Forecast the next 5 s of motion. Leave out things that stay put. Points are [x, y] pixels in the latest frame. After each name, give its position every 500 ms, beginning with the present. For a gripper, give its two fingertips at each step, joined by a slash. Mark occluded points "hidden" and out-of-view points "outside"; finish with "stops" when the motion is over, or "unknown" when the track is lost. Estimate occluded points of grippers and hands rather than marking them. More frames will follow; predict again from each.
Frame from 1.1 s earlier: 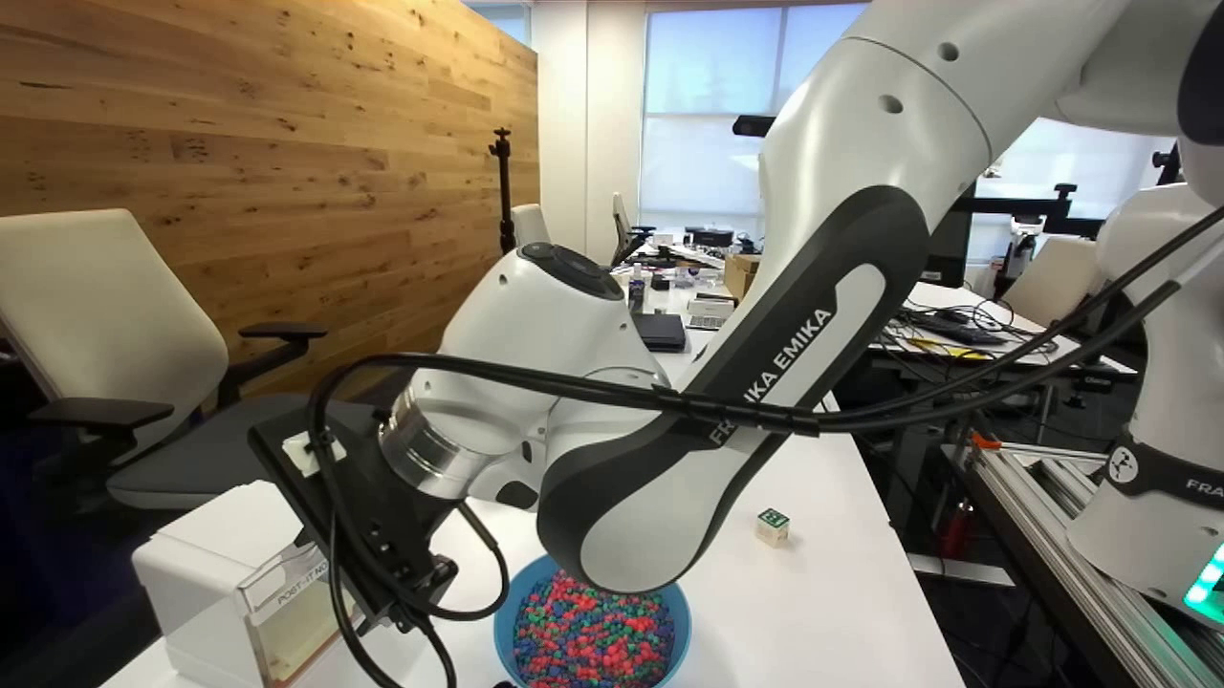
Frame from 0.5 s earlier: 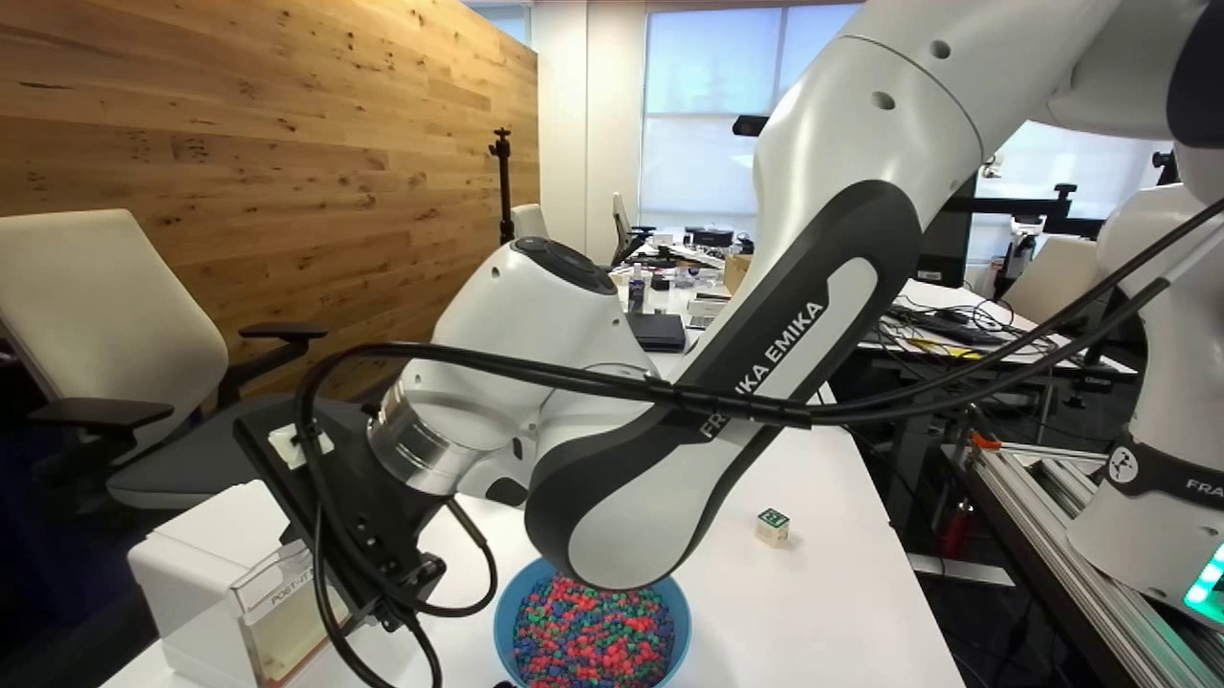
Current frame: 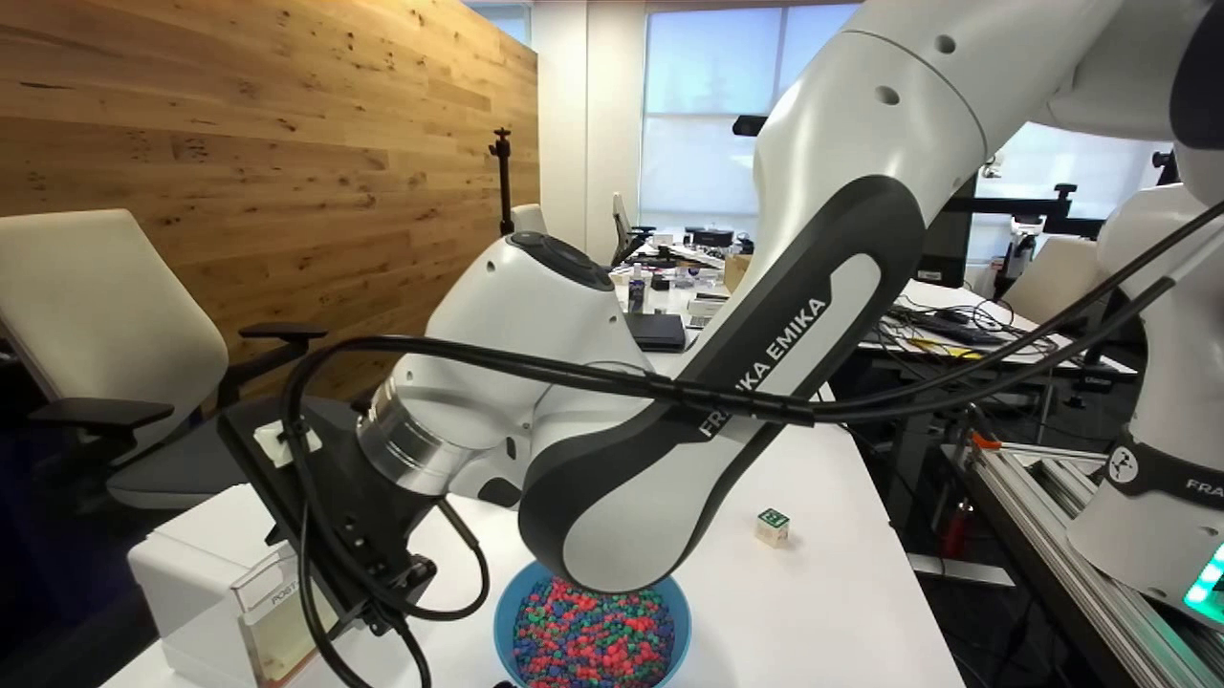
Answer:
white box with clear lid: [239, 589] [239, 589] [239, 589] [238, 589] [232, 591] [225, 596] [217, 601] [173, 602] [150, 605] [160, 611] [172, 617]
gripper: [335, 628]/[278, 542] [335, 642]/[276, 556] [338, 644]/[279, 559] [342, 642]/[284, 557] [326, 651]/[268, 564] [281, 665]/[227, 578] [250, 657]/[224, 616] [246, 656]/[242, 650] outside outside outside

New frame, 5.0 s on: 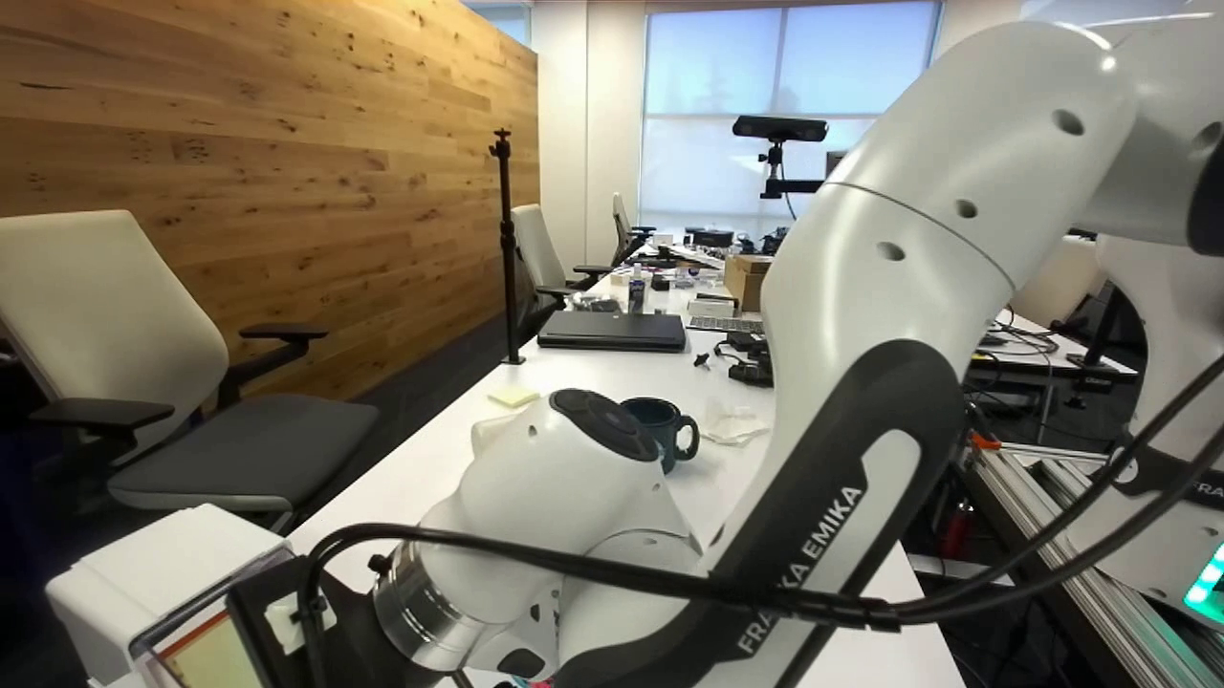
white box with clear lid: [172, 617] [215, 638] [201, 636] [185, 631] [182, 626] [176, 622] [158, 626] [140, 629] [126, 631] stops
gripper: outside outside outside outside outside outside outside outside outside/[339, 650] outside/[337, 600] [393, 623]/[357, 517]

